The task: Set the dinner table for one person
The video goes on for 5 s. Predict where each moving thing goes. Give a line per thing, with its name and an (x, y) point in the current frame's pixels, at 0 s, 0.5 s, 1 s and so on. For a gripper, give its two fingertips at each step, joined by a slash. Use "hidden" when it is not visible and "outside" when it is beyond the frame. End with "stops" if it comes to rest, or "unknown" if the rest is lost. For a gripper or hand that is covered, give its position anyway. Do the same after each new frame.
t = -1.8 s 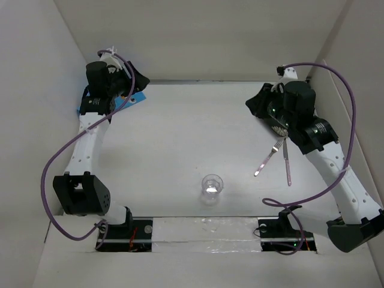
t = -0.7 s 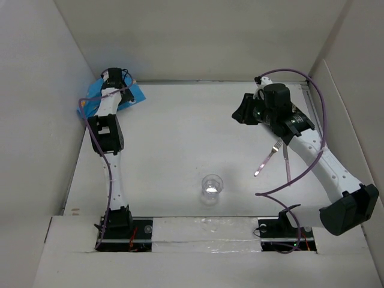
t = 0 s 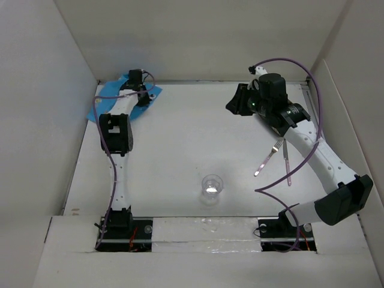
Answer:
blue patterned placemat: (124, 100) (149, 108) stops
robot's left gripper: (148, 105)/(149, 104) (202, 107)/(209, 106) (123, 137)/(131, 126) (120, 139)/(127, 128) (120, 137)/(126, 130) (121, 133)/(123, 131) (122, 135)/(123, 134) (125, 136)/(134, 131) (127, 134)/(128, 133) (123, 141)/(124, 140) (117, 143)/(130, 136)
robot's right gripper: (226, 106)/(231, 106) (227, 109)/(227, 109) (222, 118)/(226, 118) (216, 123)/(221, 122) (217, 123)/(223, 123) (218, 121)/(223, 121) stops

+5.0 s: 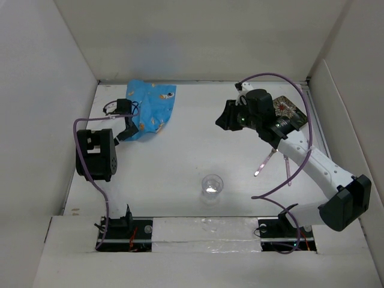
blue patterned placemat: (149, 109) (149, 109) (152, 106) (148, 119) (156, 146) (156, 149) stops
robot's left gripper: (117, 143)/(130, 136) (124, 135)/(125, 134) (144, 116)/(145, 116) (119, 75)/(120, 74) (123, 125)/(125, 124) (127, 134)/(129, 133) (128, 136)/(129, 135) (127, 136)/(128, 135) (130, 111)/(131, 110) (128, 124)/(130, 123) (131, 127)/(132, 127)
robot's right gripper: (216, 122)/(220, 121) (216, 122)/(220, 121) (217, 120)/(223, 120) (210, 113)/(223, 115) (199, 128)/(211, 131) (191, 137)/(201, 138) (194, 136)/(199, 136) (201, 139)/(201, 139) (223, 96)/(223, 96) (199, 135)/(209, 135) (190, 144)/(200, 142)

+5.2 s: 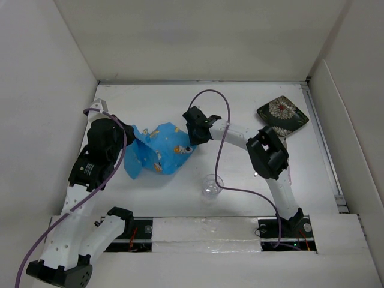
blue patterned placemat: (158, 149) (165, 144) (182, 120) (194, 92) (193, 75) (193, 105) (193, 124) (195, 131) (195, 134) stops
robot's left gripper: (131, 127)/(132, 127) (131, 127)/(132, 127) (129, 87)/(131, 87) (130, 66)/(131, 66) (133, 50)/(135, 49) (137, 115)/(138, 114) (142, 143)/(143, 143) (142, 149)/(143, 149) (142, 156)/(143, 156) (136, 155)/(143, 150) (136, 135)/(137, 134)
robot's right gripper: (193, 144)/(197, 143) (199, 142)/(199, 142) (251, 79)/(251, 79) (267, 70)/(267, 70) (255, 41)/(255, 41) (246, 120)/(246, 120) (247, 145)/(247, 145) (250, 154)/(250, 154) (249, 157)/(249, 157) (248, 155)/(254, 158) (273, 137)/(273, 137)

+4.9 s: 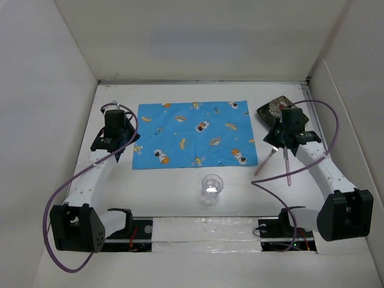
black floral square plate: (283, 116) (283, 116) (283, 116) (282, 115) (279, 110) (266, 88) (213, 118) (194, 127) (192, 130) (193, 136) (193, 136)
robot's left gripper: (133, 135)/(136, 133) (146, 134)/(149, 133) (147, 141)/(152, 139) (146, 139)/(150, 137) (142, 136)/(145, 135) (145, 120)/(147, 119) (144, 113)/(147, 112) (145, 117)/(148, 116) (146, 118)/(149, 117) stops
robot's right gripper: (265, 139)/(265, 139) (292, 124)/(296, 131) (293, 125)/(296, 133) (293, 126)/(294, 129) (292, 120)/(292, 121) (288, 93)/(288, 93) (223, 120)/(224, 120) (211, 123)/(211, 124) (208, 128)/(208, 128) (208, 134)/(211, 137) (217, 126)/(217, 126)

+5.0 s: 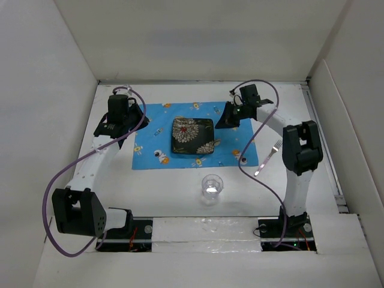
clear drinking glass: (212, 186) (211, 177) (208, 162) (220, 121) (234, 104) (237, 105) (238, 105) (238, 105) (238, 105) (238, 105) hidden
pink-handled fork: (269, 157) (269, 157) (269, 157) (269, 157) (269, 157) (269, 157) (269, 157) (269, 157) (268, 152) (267, 132) (194, 118)
robot's left gripper: (147, 120)/(148, 119) (146, 114)/(148, 113) (143, 101)/(148, 99) (142, 105)/(148, 103) (149, 118)/(154, 117) (151, 120)/(156, 119) (154, 120)/(157, 119) (157, 119)/(158, 119) (157, 123)/(159, 122) (157, 122)/(159, 121) (150, 123)/(154, 122)
robot's right gripper: (216, 127)/(216, 127) (214, 161)/(223, 158) (217, 178)/(217, 178) (228, 117)/(228, 117) (246, 103)/(246, 103) (246, 104)/(249, 105) (256, 96)/(256, 96) (266, 151)/(273, 155) (264, 160)/(268, 162) (269, 143)/(269, 143) (191, 124)/(191, 124)

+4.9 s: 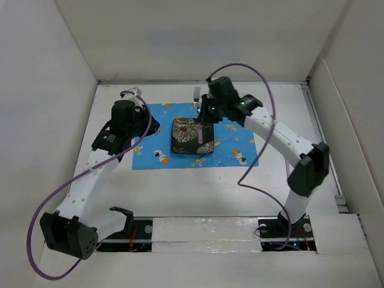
pink-handled fork: (199, 115) (176, 129) (157, 140) stops
pink-handled knife: (287, 161) (287, 161) (287, 161) (287, 161) (287, 161) (287, 161) (287, 161) (288, 161) (285, 143) (250, 121) (229, 134)
robot's left gripper: (155, 124)/(159, 123) (135, 118)/(142, 116) (138, 128)/(145, 126) (139, 131)/(146, 129) (139, 131)/(145, 128) (143, 133)/(144, 133) (153, 136)/(155, 135) (150, 137)/(153, 136) (150, 136)/(153, 136) (158, 134)/(163, 133) (162, 132)/(168, 130)
robot's right gripper: (201, 119)/(202, 119) (160, 139)/(161, 139) (158, 140)/(158, 140) (158, 141)/(160, 141) (157, 142)/(160, 142) (199, 116)/(199, 116) (287, 159)/(294, 167) (287, 166)/(293, 172) (288, 165)/(288, 165) (242, 118)/(242, 118) (230, 144)/(230, 144)

